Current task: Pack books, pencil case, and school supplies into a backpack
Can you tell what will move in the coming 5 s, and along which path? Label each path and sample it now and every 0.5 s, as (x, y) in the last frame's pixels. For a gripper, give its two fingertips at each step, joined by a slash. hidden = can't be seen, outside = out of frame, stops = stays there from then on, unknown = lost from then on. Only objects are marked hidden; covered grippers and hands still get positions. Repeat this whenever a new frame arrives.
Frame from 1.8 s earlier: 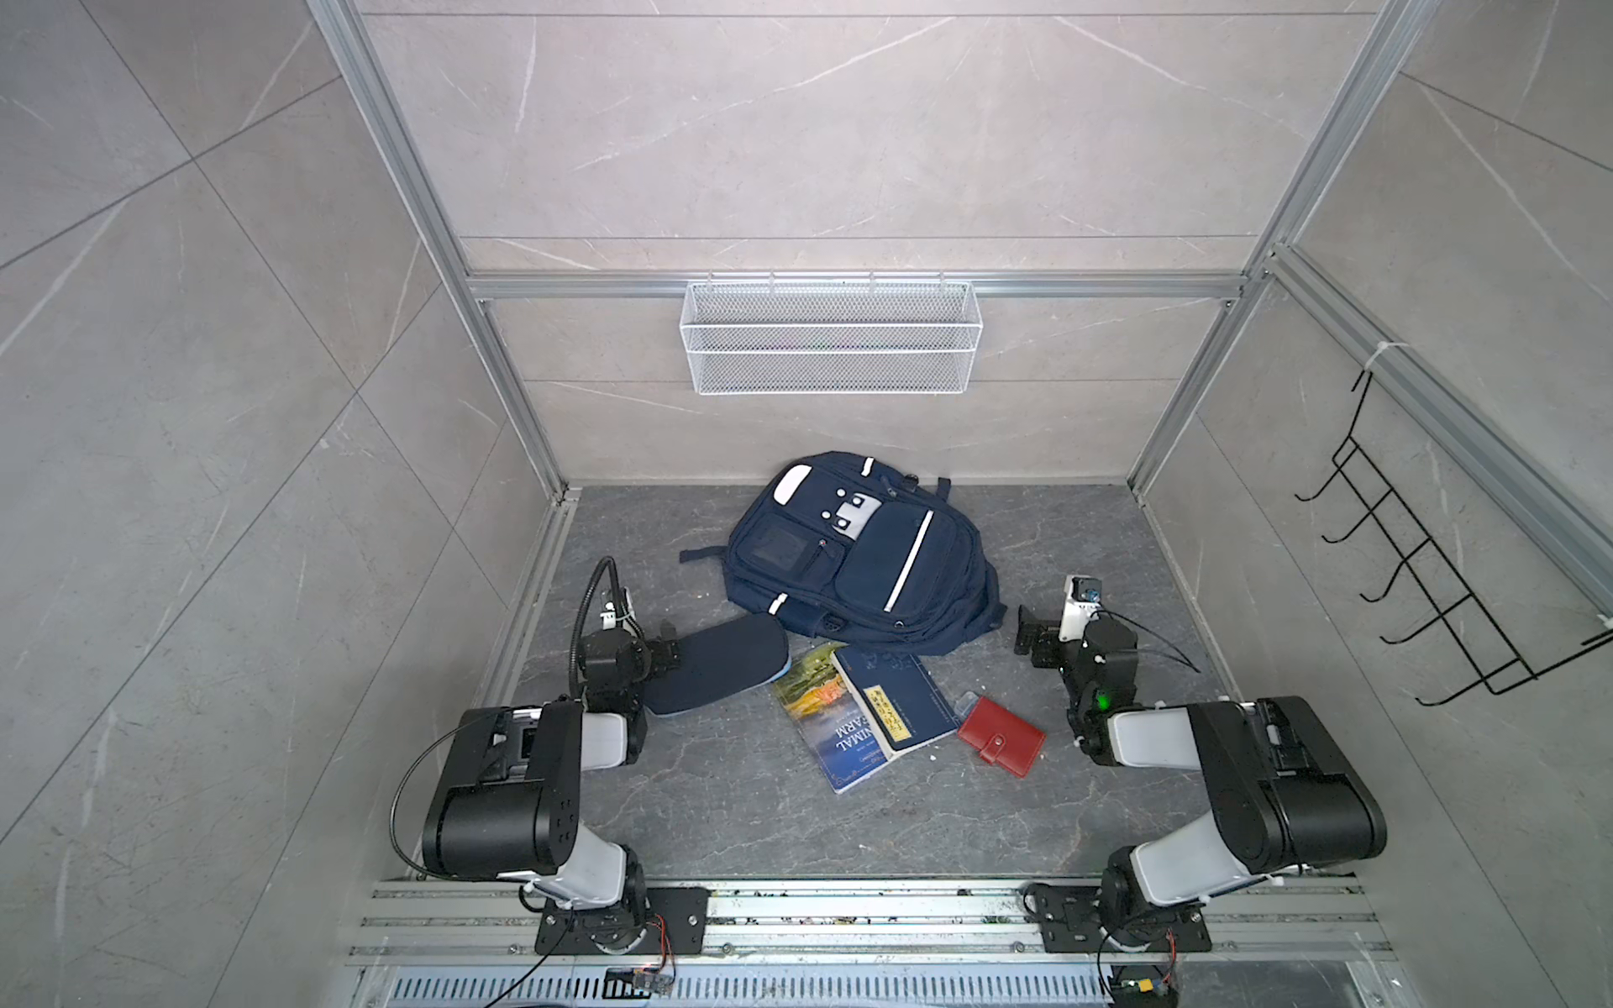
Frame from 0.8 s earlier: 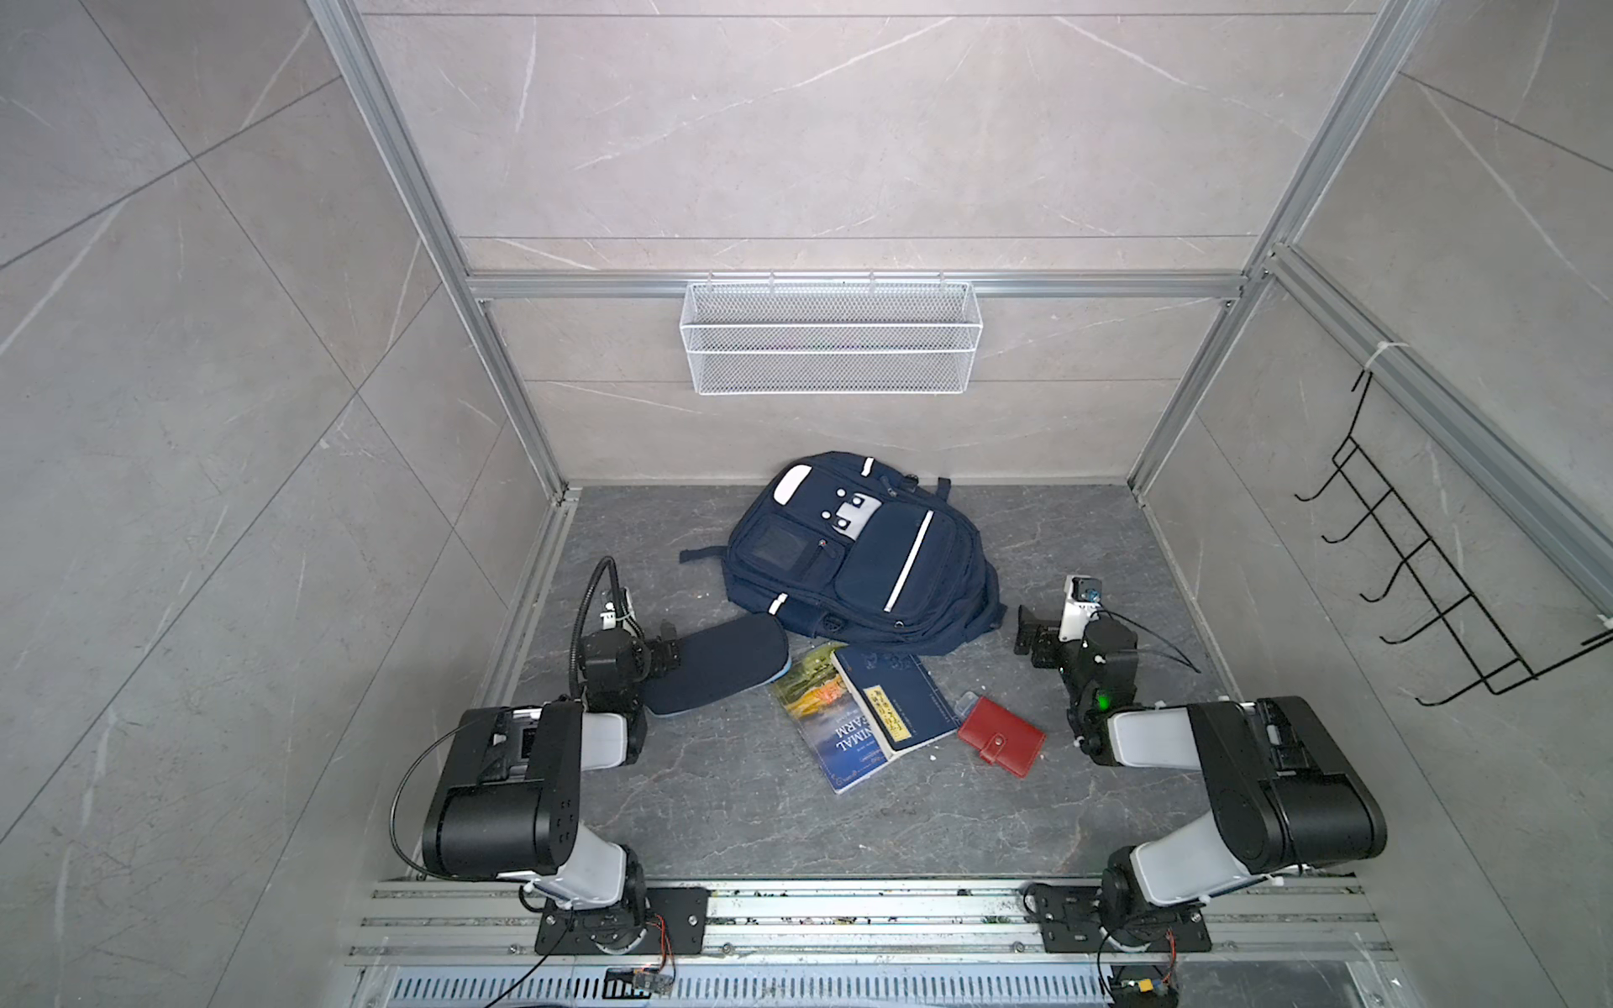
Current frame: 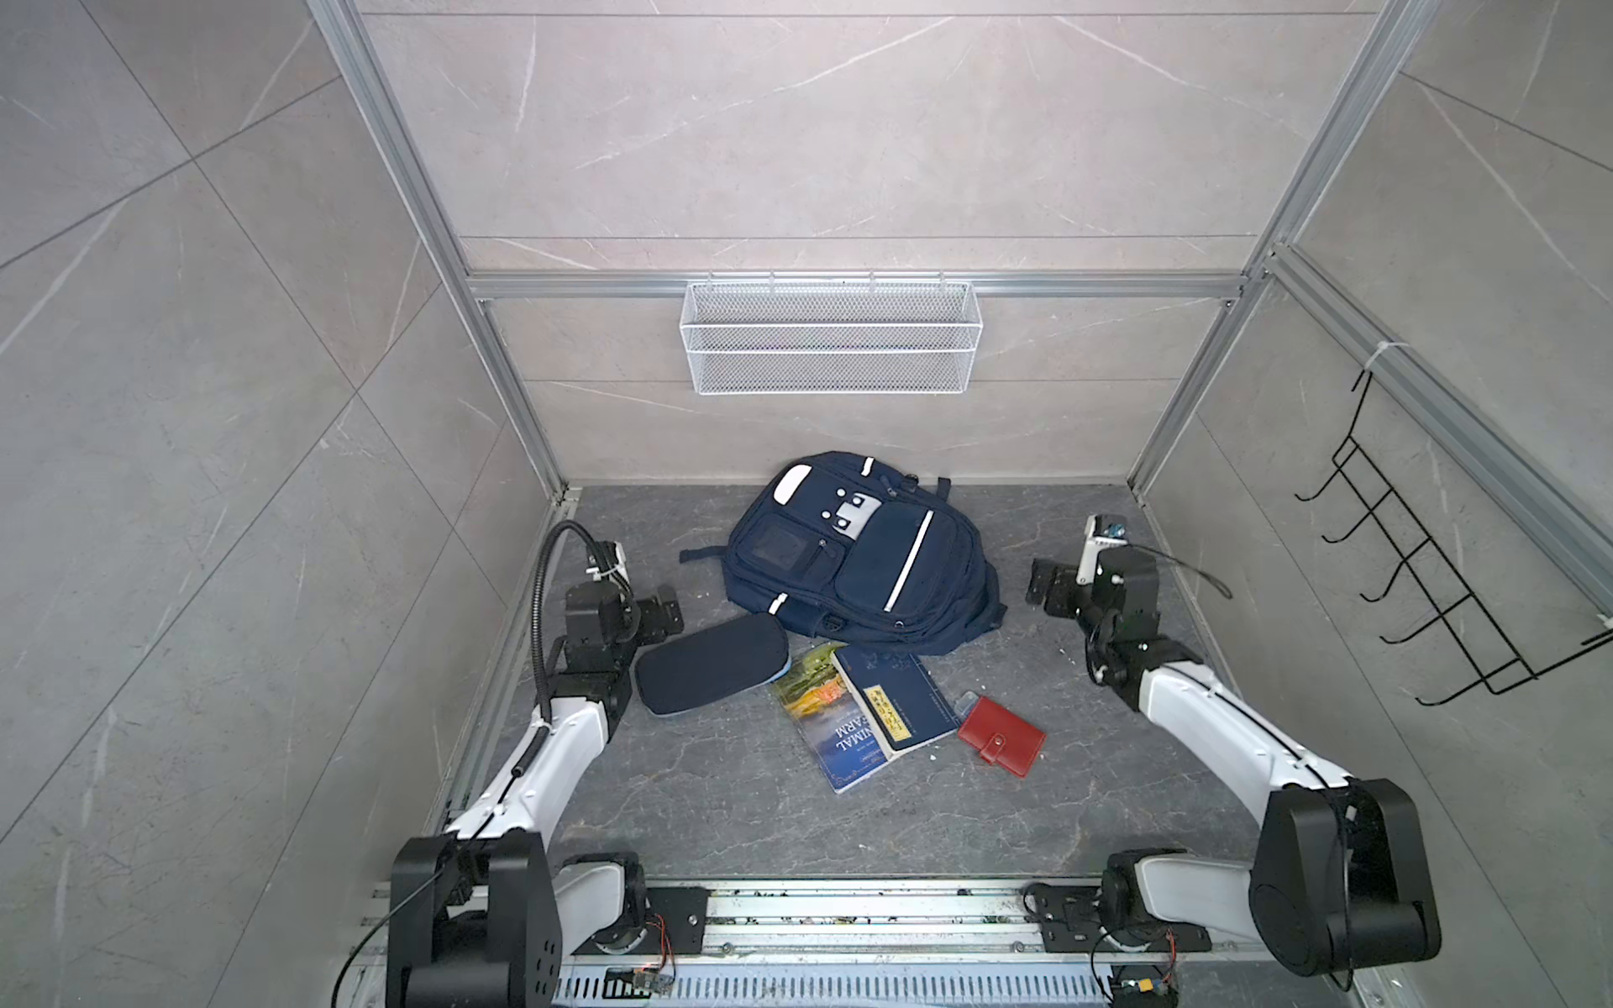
navy backpack: (859, 557) (859, 557) (859, 557) (852, 561) (844, 564) (832, 571) (816, 583) (801, 578) (792, 571) (800, 583) (816, 605)
dark blue pencil case: (711, 663) (711, 663) (711, 663) (701, 669) (691, 675) (689, 674) (671, 676) (658, 678) (652, 678) stops
navy book with yellow label: (895, 698) (895, 698) (895, 698) (883, 703) (872, 708) (848, 718) (809, 735) (795, 742) stops
book with colourful landscape cover: (837, 716) (837, 716) (837, 716) (832, 723) (827, 731) (820, 734) (803, 748) stops
left gripper: (673, 595)/(681, 625) (809, 549)/(809, 580) (857, 602)/(839, 630) (828, 601)/(812, 626) (799, 600)/(784, 622) (841, 586)/(828, 604) (869, 580)/(856, 596) (887, 593)/(873, 612) (899, 601)/(884, 621) (874, 585)/(860, 597) (863, 585)/(850, 597)
right gripper: (1036, 562)/(1028, 600) (1001, 537)/(991, 570) (965, 567)/(973, 600) (964, 564)/(972, 595) (963, 562)/(970, 590) (934, 579)/(942, 607) (916, 605)/(930, 636) (949, 593)/(979, 627) (980, 576)/(1023, 611) (962, 581)/(999, 616) (926, 577)/(949, 615)

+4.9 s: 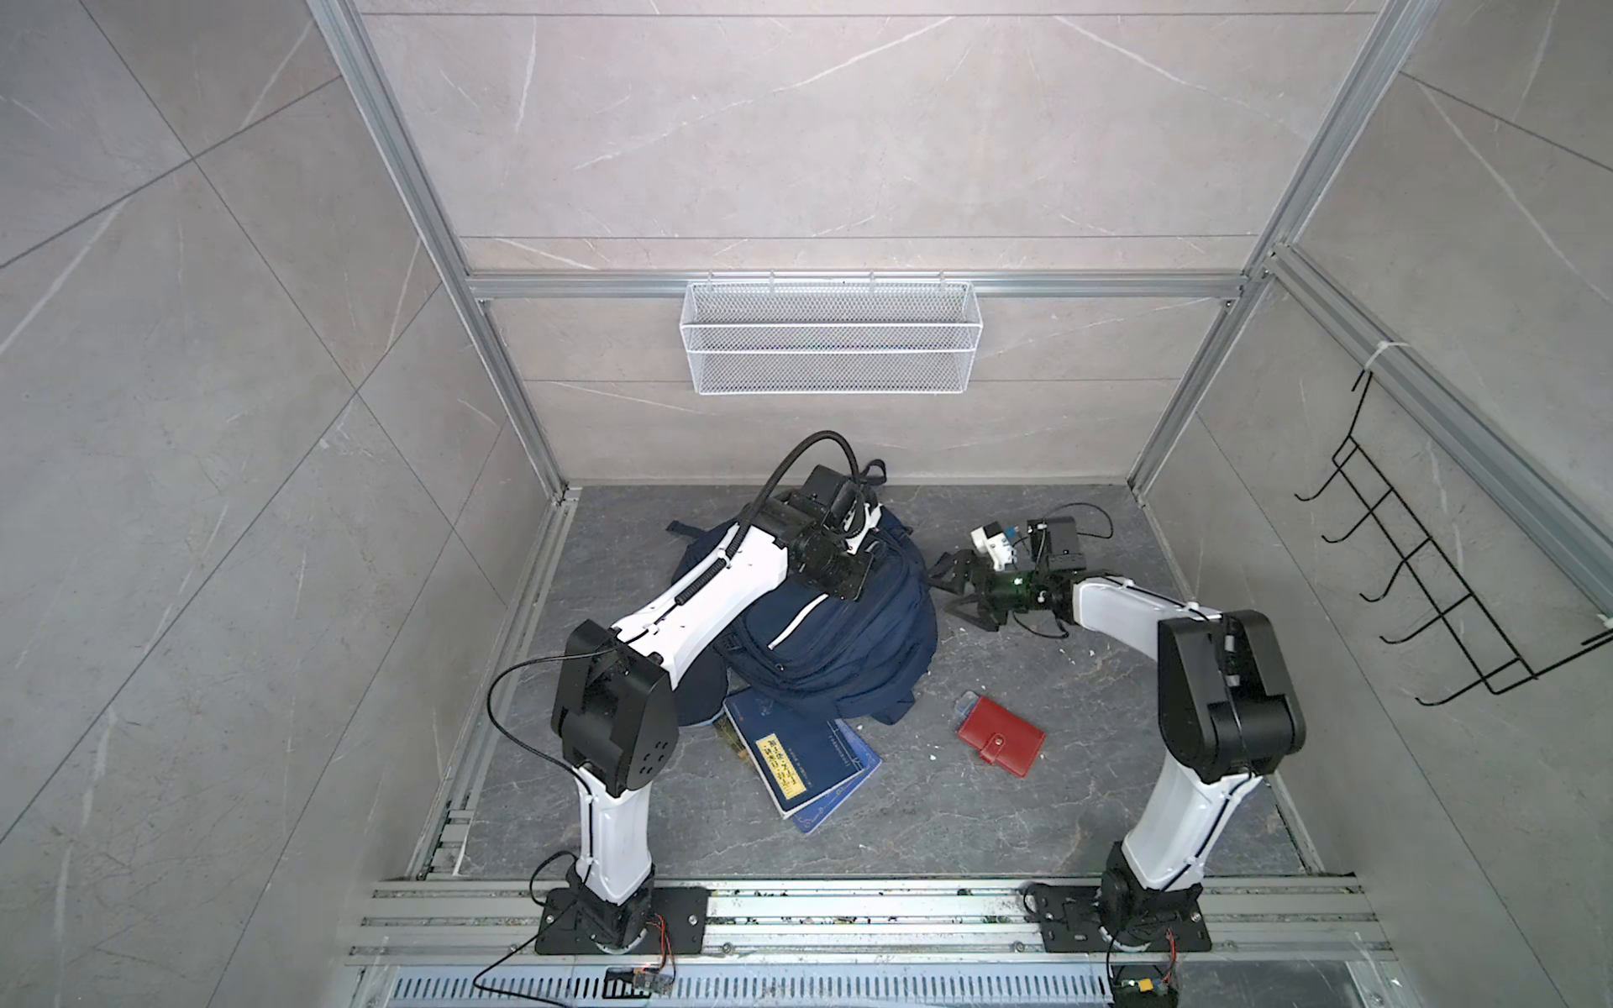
left gripper: (864, 585)/(852, 597) (856, 582)/(844, 594) (846, 574)/(833, 587) (840, 567)/(827, 580) (847, 559)/(834, 575) (914, 553)/(901, 568) (928, 583)/(912, 598) (918, 604)/(903, 619) (920, 600)/(905, 615) (882, 597)/(870, 609) (851, 596)/(841, 606)
right gripper: (927, 575)/(953, 612) (923, 587)/(941, 626) (923, 596)/(936, 633) (920, 592)/(930, 623) (920, 580)/(925, 605) (932, 587)/(936, 604) (938, 598)/(941, 611) (941, 602)/(943, 614) (945, 600)/(948, 612) (959, 591)/(963, 601) (965, 586)/(969, 593)

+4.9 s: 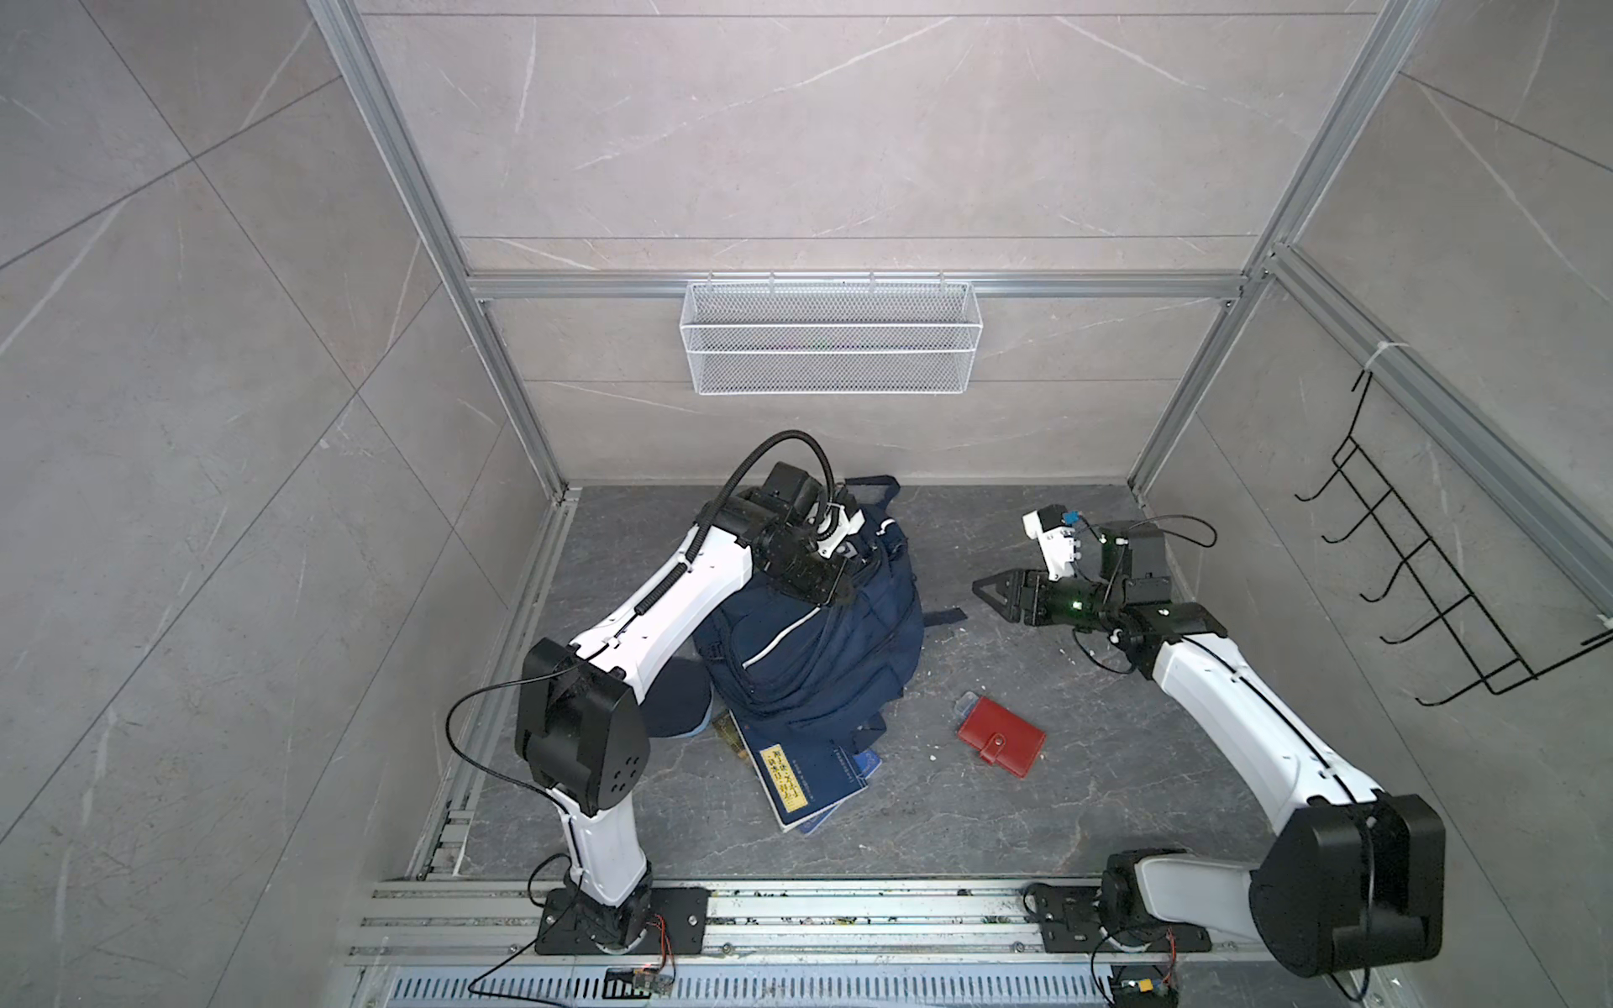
right gripper: (970, 585)/(975, 592) (943, 591)/(946, 598) (917, 600)/(920, 608) (918, 608)/(921, 616) (916, 610)/(919, 619) (917, 604)/(922, 616) (915, 598)/(920, 611) (917, 601)/(922, 610) (926, 608)/(931, 616) (920, 632)/(925, 642) (911, 637)/(916, 647)

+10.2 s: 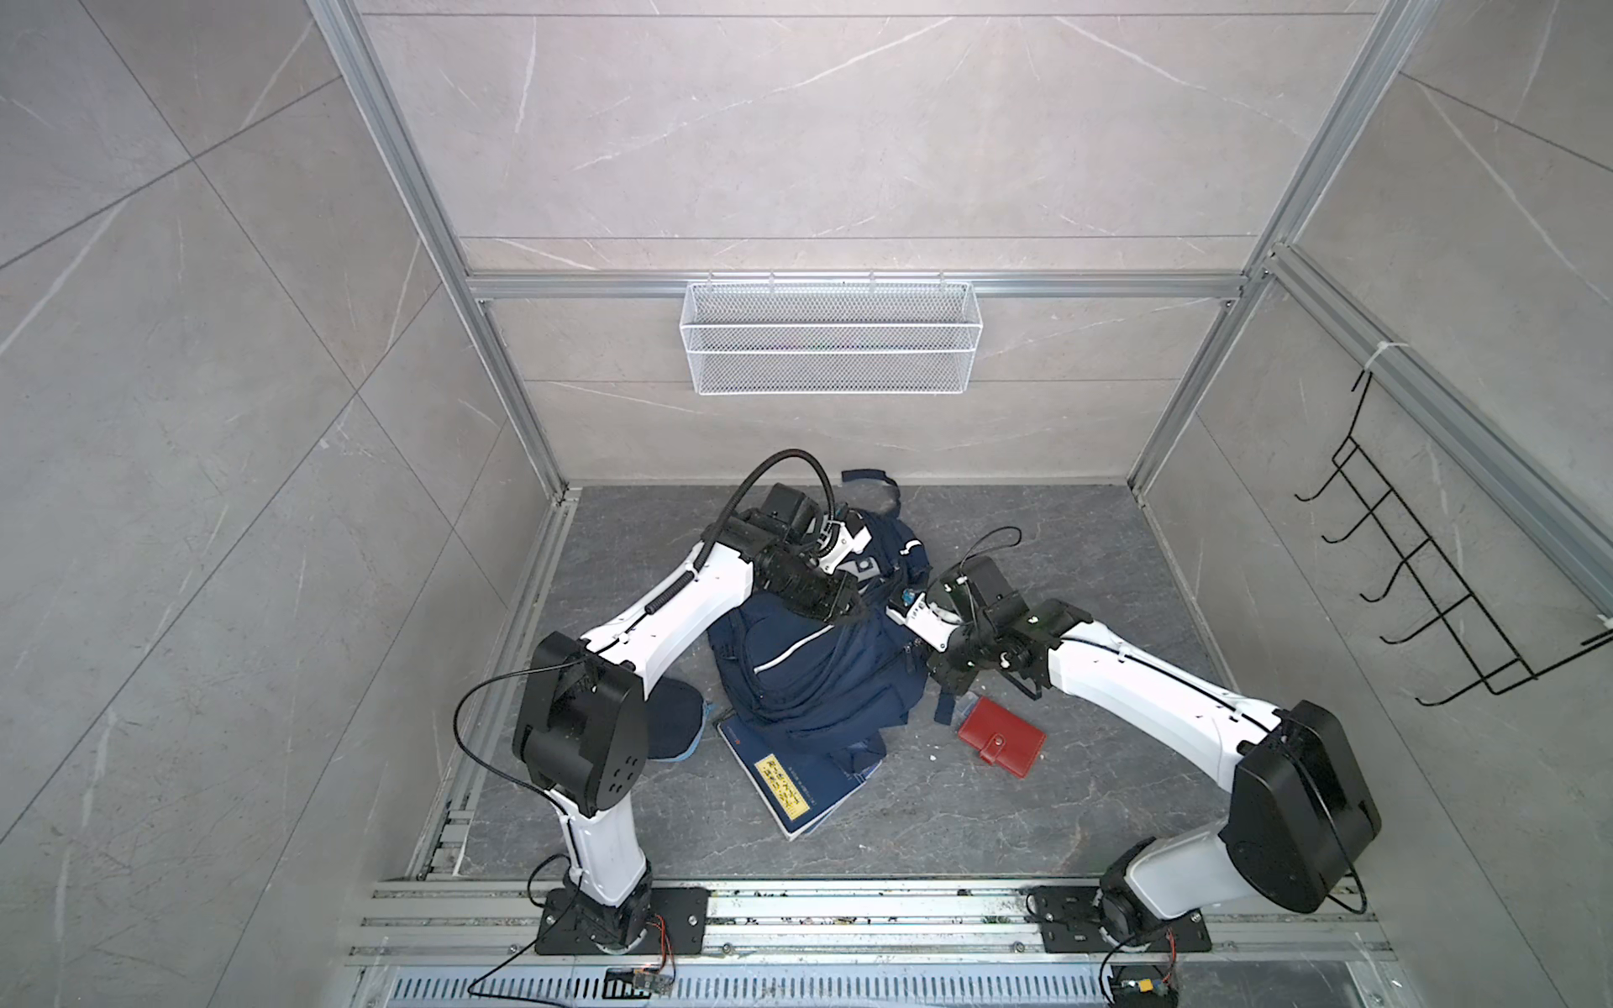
right gripper: (915, 650)/(922, 660) (927, 641)/(933, 651) (939, 645)/(944, 654) (938, 655)/(943, 664) (932, 661)/(939, 671) (932, 673)/(939, 683) (935, 679)/(943, 689) (939, 653)/(947, 663) (944, 628)/(951, 639) (949, 607)/(957, 619) (946, 616)/(951, 625)

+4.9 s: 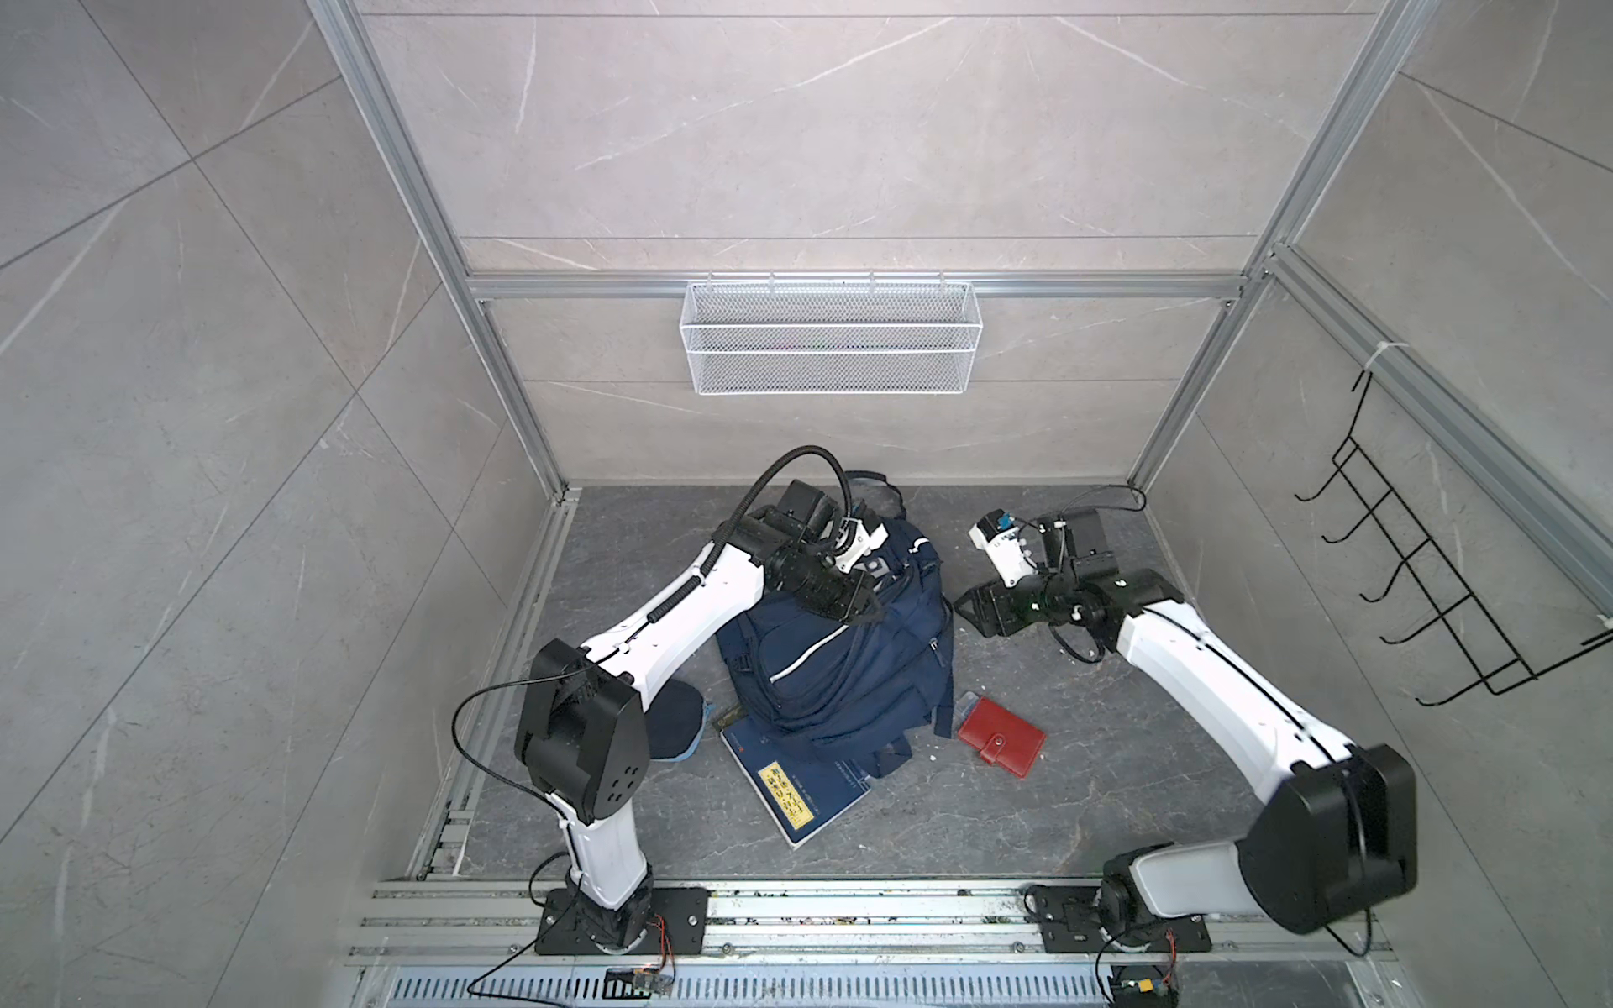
navy backpack: (834, 633) (837, 624) (837, 620) (837, 620) (837, 618) (841, 609) (847, 592) (849, 581) (858, 576) stops
left gripper: (877, 610)/(867, 620) (883, 594)/(873, 604) (885, 587)/(875, 597) (885, 587)/(875, 597) (888, 582)/(878, 592) (894, 569)/(884, 579) (900, 552)/(890, 562) (904, 529)/(894, 541) (907, 521)/(897, 535) (910, 548)/(899, 571) (960, 592)/(945, 615)
right gripper: (950, 602)/(955, 610) (939, 631)/(944, 641) (935, 631)/(940, 641) (936, 622)/(941, 632) (938, 621)/(943, 632) (923, 632)/(931, 642) (903, 647)/(910, 657) (901, 634)/(908, 644) (931, 632)/(938, 642) (957, 639)/(962, 649) (963, 635)/(968, 645)

